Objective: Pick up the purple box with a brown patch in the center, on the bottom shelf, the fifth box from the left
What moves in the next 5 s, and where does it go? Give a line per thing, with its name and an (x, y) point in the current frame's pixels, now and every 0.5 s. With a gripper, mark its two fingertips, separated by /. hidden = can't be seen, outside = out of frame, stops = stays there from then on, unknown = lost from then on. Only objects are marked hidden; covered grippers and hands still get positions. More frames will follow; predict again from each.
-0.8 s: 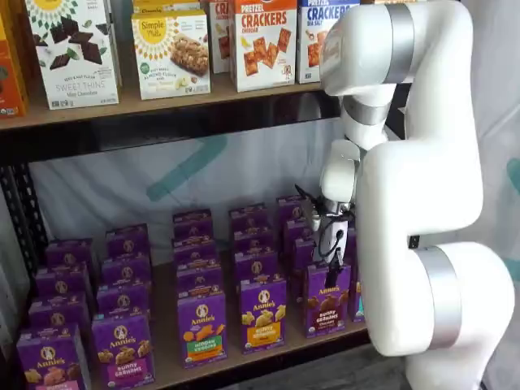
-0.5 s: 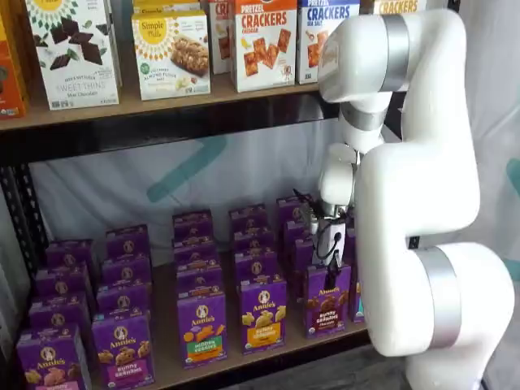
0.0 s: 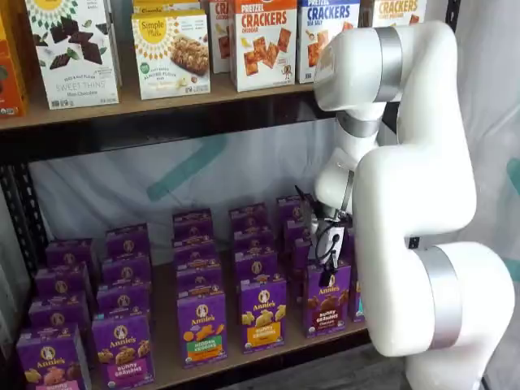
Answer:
robot gripper: (323, 286)/(317, 273) (327, 284)/(320, 271) (328, 291)/(322, 278) (330, 296)/(323, 283) (328, 297)/(323, 286) (327, 296)/(323, 288) stops

